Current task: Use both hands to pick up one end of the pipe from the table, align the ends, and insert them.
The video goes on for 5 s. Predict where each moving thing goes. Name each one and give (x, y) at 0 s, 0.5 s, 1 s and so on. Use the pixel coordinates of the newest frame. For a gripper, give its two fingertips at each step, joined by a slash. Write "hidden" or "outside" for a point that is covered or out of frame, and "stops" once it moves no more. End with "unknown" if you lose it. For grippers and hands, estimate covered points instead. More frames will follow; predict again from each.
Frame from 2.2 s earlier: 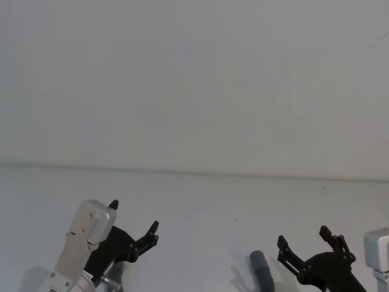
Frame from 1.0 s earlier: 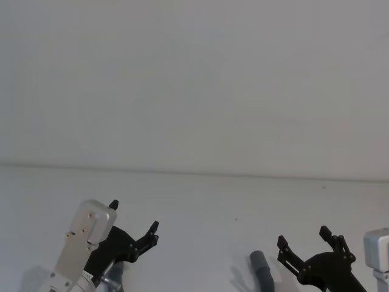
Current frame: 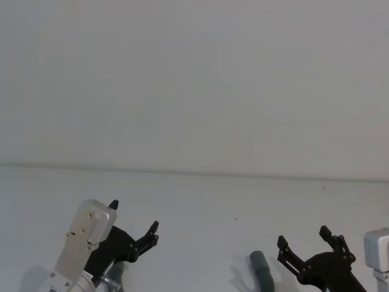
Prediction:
robot's left gripper: (119, 202)/(157, 224) (119, 202)/(157, 223) (121, 216)/(158, 234) (110, 239)/(149, 251) (94, 246)/(135, 256) (90, 257)/(130, 264) (90, 261)/(129, 269) (93, 251)/(131, 264) (100, 250)/(137, 264) (104, 253)/(141, 267) (106, 254)/(143, 268)

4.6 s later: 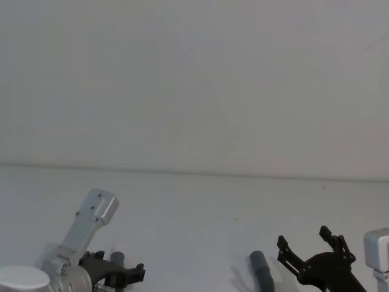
gray pipe with white connector: (115, 271) (115, 271) (115, 271) (115, 271) (115, 271) (115, 271) (119, 271) (120, 271) (120, 271) (127, 260) (137, 247)
robot's left gripper: (104, 253)/(141, 267) (107, 254)/(144, 268) (105, 260)/(143, 273) (101, 259)/(139, 271) (101, 261)/(140, 272) (103, 263)/(140, 273) (111, 266)/(133, 271) (115, 267)/(128, 270) (115, 267)/(128, 270) (121, 260)/(133, 264) (136, 240)/(148, 246)

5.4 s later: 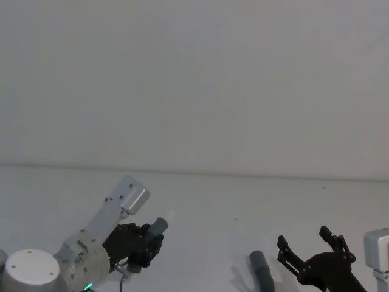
gray pipe with white connector: (150, 235) (160, 233) (159, 238) (157, 240) stops
robot's left gripper: (151, 229)/(161, 237) (164, 225)/(172, 236) (162, 230)/(170, 243) (160, 232)/(167, 245) stops
robot's right gripper: (279, 238)/(320, 227) (279, 238)/(320, 227) (279, 238)/(320, 227) (278, 239)/(320, 228) (271, 250)/(312, 237) (269, 265)/(308, 253) (265, 274)/(304, 263) (254, 276)/(294, 265) (254, 275)/(294, 264) (253, 281)/(292, 269) (254, 289)/(294, 277)

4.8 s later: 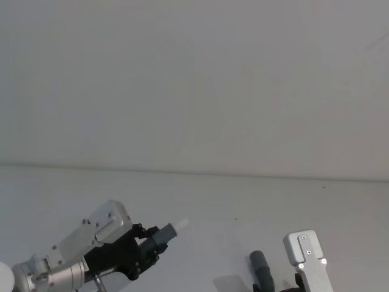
gray pipe with white connector: (156, 241) (156, 241) (156, 241) (156, 241) (156, 241) (156, 241) (156, 241) (157, 240) (159, 232) (159, 223) (165, 222)
gray corrugated pipe: (264, 276) (264, 276) (265, 276) (266, 276) (267, 276) (266, 272) (264, 252) (259, 235) (253, 228) (250, 231) (249, 233)
robot's left gripper: (159, 232)/(166, 245) (159, 232)/(166, 245) (159, 232)/(166, 245) (159, 232)/(166, 245) (159, 232)/(166, 245) (159, 232)/(166, 245) (159, 232)/(166, 245) (161, 232)/(167, 246) (163, 223)/(168, 237) (163, 213)/(167, 228) (170, 214)/(172, 230)
robot's right gripper: (254, 287)/(294, 275) (255, 291)/(295, 280) (260, 291)/(290, 282) (270, 289)/(281, 285) (270, 289)/(280, 286) (270, 285)/(280, 282) (267, 265)/(277, 262) (262, 247)/(271, 243) (256, 240)/(265, 234) (256, 246)/(263, 238) (257, 248)/(264, 240)

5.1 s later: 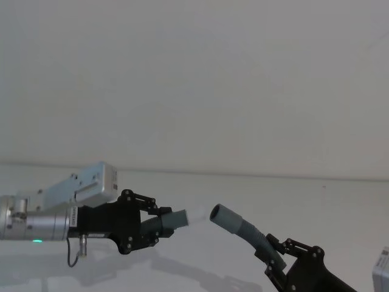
gray pipe with white connector: (167, 222) (162, 224) (156, 223) (157, 222) (161, 224) (163, 225) (162, 222) (163, 219) (168, 218) (172, 218) (174, 220)
gray corrugated pipe: (249, 233) (254, 235) (261, 235) (261, 237) (259, 234) (261, 228) (262, 226) (261, 228) (259, 232) stops
robot's left gripper: (172, 215)/(173, 231) (169, 218)/(167, 235) (159, 217)/(157, 234) (160, 215)/(157, 232) (165, 218)/(161, 235) (167, 219)/(164, 236) (164, 215)/(161, 231) (166, 213)/(163, 229) (171, 212)/(168, 228) (175, 212)/(172, 228) (177, 214)/(174, 230)
robot's right gripper: (257, 249)/(264, 240) (260, 250)/(266, 241) (270, 249)/(276, 240) (270, 250)/(276, 240) (268, 245)/(274, 235) (269, 239)/(275, 229) (270, 237)/(276, 228) (270, 239)/(277, 229) (267, 244)/(273, 234) stops

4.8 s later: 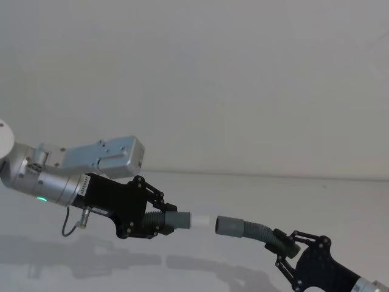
gray corrugated pipe: (258, 233) (257, 231) (257, 229) (255, 227) (252, 228) stops
robot's right gripper: (266, 245)/(272, 234) (265, 243)/(271, 233) (265, 241)/(271, 231) (263, 240)/(269, 230) (260, 240)/(266, 230) stops

